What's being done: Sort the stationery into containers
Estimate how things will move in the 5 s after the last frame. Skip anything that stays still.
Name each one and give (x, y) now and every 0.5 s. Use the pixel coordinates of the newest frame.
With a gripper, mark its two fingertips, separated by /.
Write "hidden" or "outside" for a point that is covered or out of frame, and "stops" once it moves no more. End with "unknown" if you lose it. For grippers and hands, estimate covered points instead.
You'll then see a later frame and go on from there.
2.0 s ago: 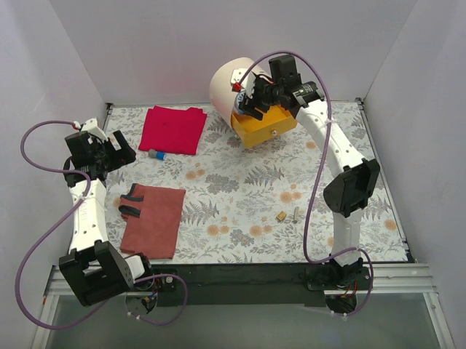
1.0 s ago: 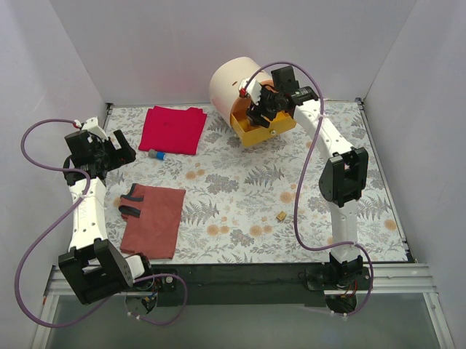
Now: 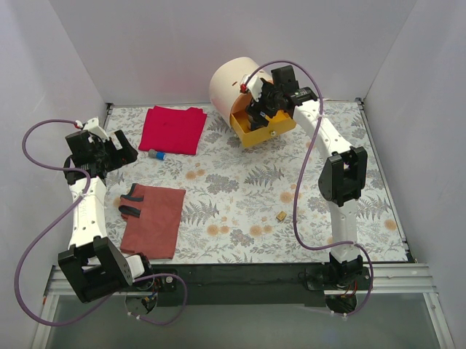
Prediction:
yellow drawer: (263, 124) (263, 124) (263, 124) (262, 124) (259, 121) (255, 119) (251, 117) (249, 114) stops
grey patterned round tub: (256, 119) (256, 119) (256, 119) (256, 118) (256, 114) (253, 113) (249, 111) (244, 109) hidden hidden hidden
robot's left gripper: (114, 160)/(136, 152) (117, 156)/(139, 148) (127, 139)/(148, 133) (132, 140)/(152, 136) (133, 148)/(154, 143) (133, 148)/(154, 143) (133, 150)/(154, 145) (133, 152)/(154, 147) stops
robot's right gripper: (255, 119)/(264, 101) (275, 109)/(287, 93) (285, 125)/(285, 125) (281, 129)/(281, 129) (278, 117)/(278, 117) (267, 123)/(267, 123) (258, 122)/(258, 122) (258, 110)/(258, 110) (254, 107)/(254, 107) (252, 105)/(252, 105) (258, 108)/(271, 96)

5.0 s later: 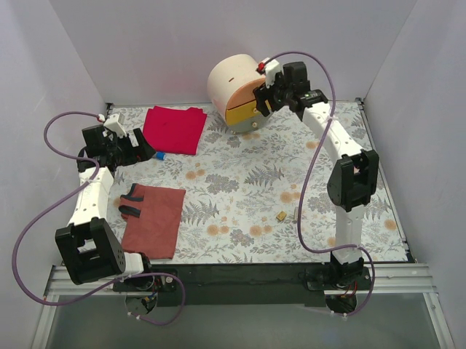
orange drawer: (250, 92) (250, 92) (250, 92) (250, 92) (250, 92) (250, 92) (254, 101) (257, 106) stops
robot's left gripper: (134, 155)/(155, 150) (135, 155)/(155, 151) (135, 156)/(155, 151) (135, 156)/(155, 151) (135, 156)/(156, 151) (136, 158)/(156, 153) (136, 157)/(156, 152) (138, 152)/(158, 147) (147, 154)/(168, 156) (148, 139)/(163, 149) (160, 142)/(161, 156)
robot's right gripper: (258, 107)/(272, 96) (262, 97)/(274, 89) (256, 94)/(267, 87) (252, 95)/(261, 90) (251, 95)/(257, 91) (252, 95)/(257, 93) (263, 111)/(268, 109) (259, 124)/(269, 118) (274, 154)/(284, 143) (281, 175)/(289, 162) (282, 176)/(290, 163)

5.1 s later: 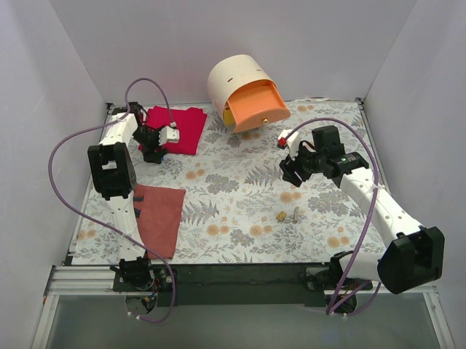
blue and grey cylinder: (157, 155) hidden hidden hidden hidden hidden hidden hidden (249, 110) stops
robot's left gripper: (161, 150)/(161, 163) (162, 159)/(160, 171) (165, 156)/(163, 164) (208, 101)/(208, 114) (246, 89)/(249, 101) (257, 94)/(260, 104) (256, 88)/(262, 103) (256, 78)/(258, 81) (240, 94)/(245, 103) (166, 102)/(188, 108) (164, 128)/(185, 132)
robot's right gripper: (283, 178)/(291, 165) (283, 181)/(291, 168) (284, 181)/(291, 169) (287, 182)/(295, 170) (293, 184)/(302, 173) (298, 191)/(308, 180) (300, 193)/(310, 183) (298, 192)/(308, 183) (297, 190)/(306, 179) (297, 208)/(302, 193) (288, 224)/(285, 204)

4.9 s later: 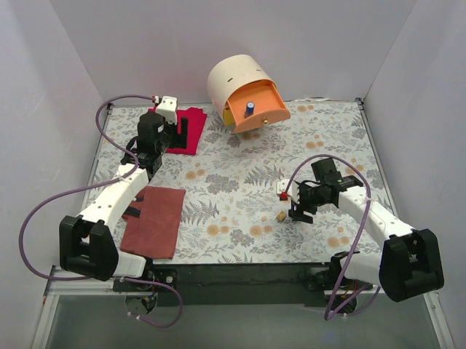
small yellow eraser: (281, 216) hidden hidden hidden hidden (256, 108) hidden hidden hidden hidden hidden
robot's right gripper: (292, 219)/(292, 200) (283, 226)/(278, 209) (280, 212)/(279, 210) (271, 143)/(271, 140) (259, 100)/(260, 98) (256, 99)/(262, 88) (282, 104)/(291, 91) (304, 203)/(303, 188) (306, 216)/(299, 204) (298, 222)/(291, 213) (295, 215)/(293, 212)

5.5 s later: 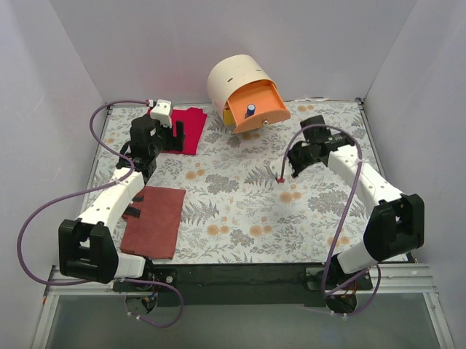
orange drawer: (257, 106) (253, 104) (252, 103) (252, 103) (251, 103) (248, 101) (245, 96) stops
blue and grey cylinder: (250, 111) (248, 107) (248, 107) (248, 108) (248, 108) (244, 103) (238, 94) hidden hidden hidden hidden
robot's left gripper: (164, 131)/(184, 134) (166, 130)/(186, 133) (167, 130)/(186, 134) (168, 130)/(187, 134) (169, 133)/(187, 136) (168, 134)/(187, 138) (168, 134)/(187, 138) (169, 136)/(188, 140) (178, 128)/(186, 129) (192, 112)/(194, 112) (202, 109)/(203, 109)
robot's right gripper: (285, 161)/(285, 161) (273, 106)/(273, 106) (260, 96)/(260, 94) (266, 96)/(268, 91) (261, 108)/(261, 108) (256, 109)/(256, 109) (246, 96)/(246, 96) (244, 88)/(245, 88) (284, 81)/(284, 81) (286, 91)/(288, 90) (276, 95)/(281, 93)

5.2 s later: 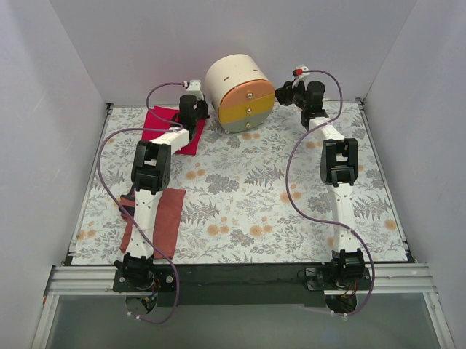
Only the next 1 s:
robot's right gripper: (273, 92)/(278, 89) (265, 97)/(267, 96) (261, 113)/(262, 112)

